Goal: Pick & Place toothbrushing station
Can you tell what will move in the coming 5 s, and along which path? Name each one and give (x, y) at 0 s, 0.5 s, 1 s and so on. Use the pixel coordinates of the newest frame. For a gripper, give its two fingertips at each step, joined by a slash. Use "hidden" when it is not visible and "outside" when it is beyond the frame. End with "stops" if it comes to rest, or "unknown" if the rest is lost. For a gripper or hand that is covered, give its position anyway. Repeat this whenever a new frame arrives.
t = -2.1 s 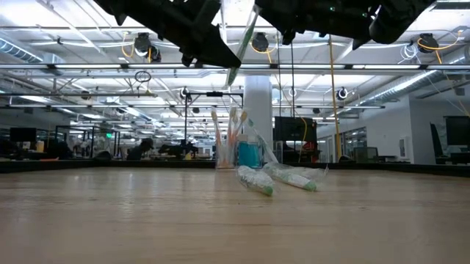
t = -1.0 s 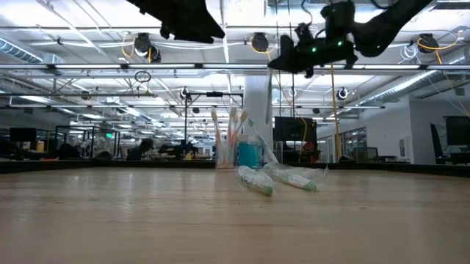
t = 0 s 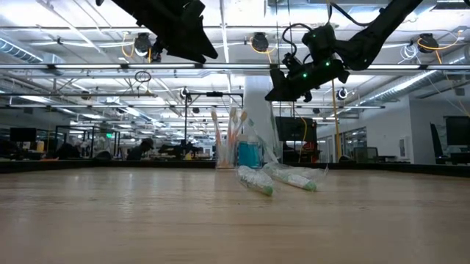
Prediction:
wrapped green toothbrush: (255, 180) (255, 180) (255, 180) (246, 181) (236, 182) (213, 182) (169, 177) (144, 175) (154, 175) (195, 122) (244, 63)
robot's left gripper: (206, 61)/(217, 56) (205, 63)/(216, 58) (221, 89)/(229, 79) (239, 154)/(255, 142) (220, 179)/(244, 175) (191, 174)/(202, 179) (162, 129)/(175, 129) (123, 172)/(151, 180) (135, 189)/(151, 193) (183, 142)/(184, 142) (240, 68)/(241, 68)
robot's right gripper: (267, 99)/(269, 99) (265, 75)/(272, 79) (275, 42)/(281, 48) (275, 43)/(280, 48) (275, 44)/(281, 49) (275, 44)/(281, 49) (275, 45)/(281, 50) (276, 46)/(281, 51) (276, 50)/(282, 55) (279, 53)/(284, 56) (284, 32)/(283, 40)

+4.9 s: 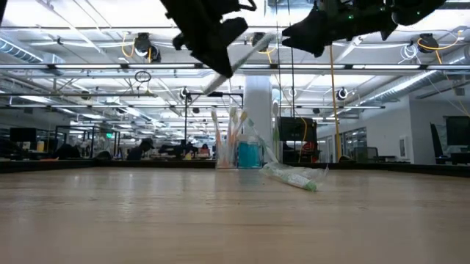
wrapped green toothbrush: (239, 64) (265, 62) (264, 45) (264, 45) (264, 45) (265, 50) (266, 63) (268, 111) (276, 130) (273, 134) (270, 135)
robot's left gripper: (229, 73)/(229, 73) (258, 74)/(259, 74) (260, 60)/(261, 60) (261, 60)/(262, 59) (261, 61)/(262, 60) (256, 46)/(263, 37) (223, 25)/(230, 9) (219, 43)/(227, 30) (217, 46)/(226, 35) (213, 52)/(223, 41) (210, 57)/(220, 47)
robot's right gripper: (283, 34)/(283, 43) (284, 33)/(283, 42) (286, 15)/(281, 27) (275, 2)/(270, 17) (273, 5)/(271, 11) (272, 9)/(272, 9) (275, 34)/(275, 34) (266, 80)/(266, 80) (268, 102)/(268, 102) (265, 103)/(266, 103) (261, 88)/(268, 90)

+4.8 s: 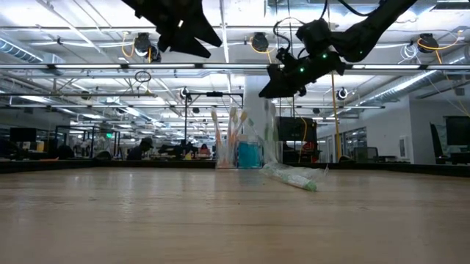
green toothbrush in loose wrapper: (292, 177) (292, 177) (287, 178) (281, 179) (237, 178) (168, 175) (177, 151) (185, 127) (197, 102) (219, 75) (237, 62)
robot's left gripper: (211, 55)/(221, 44) (210, 72)/(221, 63) (248, 136)/(262, 120) (294, 164)/(309, 138) (205, 169)/(218, 156) (160, 152)/(184, 152) (138, 186)/(167, 192) (154, 185)/(160, 186) (194, 91)/(195, 91) (219, 86)/(219, 86) (240, 64)/(240, 64)
robot's right gripper: (261, 95)/(266, 97) (267, 61)/(274, 66) (274, 36)/(280, 41) (273, 40)/(279, 46) (273, 39)/(279, 44) (273, 38)/(278, 43) (273, 38)/(278, 42) (274, 41)/(279, 45) (275, 47)/(280, 51) (277, 53)/(282, 57) (280, 61)/(284, 65)

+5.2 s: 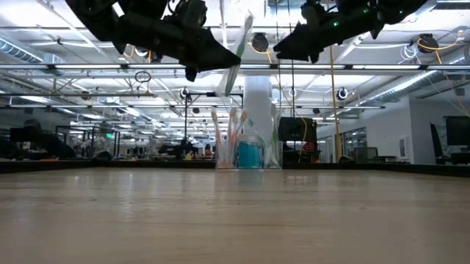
green toothbrush in loose wrapper: (236, 56) (236, 54) (236, 54) (236, 55) (234, 60) (234, 62) (235, 61) (246, 66) (263, 73) (266, 95) (267, 117)
robot's left gripper: (240, 61)/(240, 61) (240, 59)/(240, 59) (240, 60)/(240, 59) (240, 60)/(240, 60) (239, 64)/(239, 63) (238, 67)/(238, 66) (233, 57)/(237, 43) (185, 33)/(188, 14) (134, 32)/(137, 18) (122, 48)/(123, 33) (120, 59)/(121, 43)
robot's right gripper: (275, 50)/(278, 56) (267, 19)/(264, 32) (250, 19)/(248, 34) (242, 21)/(239, 36) (241, 25)/(239, 35) (241, 25)/(241, 27) (244, 21)/(243, 22) (253, 19)/(253, 20) (267, 45)/(267, 45) (271, 66)/(271, 66) (266, 90)/(266, 90)

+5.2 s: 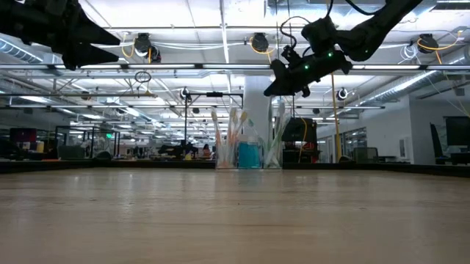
green toothbrush in loose wrapper: (267, 125) (268, 131) (268, 128) (266, 132) (261, 136) stops
robot's left gripper: (120, 59)/(121, 43) (120, 60)/(121, 44) (120, 60)/(121, 44) (120, 60)/(121, 44) (120, 60)/(121, 43) (120, 60)/(121, 44) (125, 66)/(125, 49) (126, 73)/(126, 57) stops
robot's right gripper: (266, 94)/(267, 94) (265, 98)/(266, 98) (262, 90)/(268, 93) (268, 94)/(275, 98) (268, 87)/(274, 90) (299, 56)/(304, 61) (342, 54)/(342, 60) (357, 58)/(355, 66) (361, 62)/(355, 73) (362, 83)/(357, 88) (362, 82)/(357, 87)

